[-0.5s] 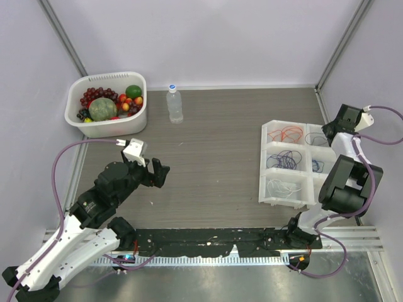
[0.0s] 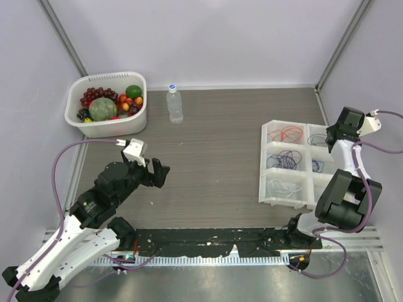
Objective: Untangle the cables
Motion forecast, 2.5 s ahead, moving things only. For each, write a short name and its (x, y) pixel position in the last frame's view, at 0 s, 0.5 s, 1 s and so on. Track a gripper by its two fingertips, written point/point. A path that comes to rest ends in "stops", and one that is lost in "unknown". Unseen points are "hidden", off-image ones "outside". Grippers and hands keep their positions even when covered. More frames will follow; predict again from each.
thin black cable: (322, 140) (324, 141) (326, 142) (326, 141) (329, 139) (331, 138)
robot's right gripper: (336, 133)/(336, 133) (334, 144)/(334, 145) (331, 138)/(333, 141) (334, 132)/(343, 142) (322, 113)/(336, 124) (273, 132)/(290, 134)

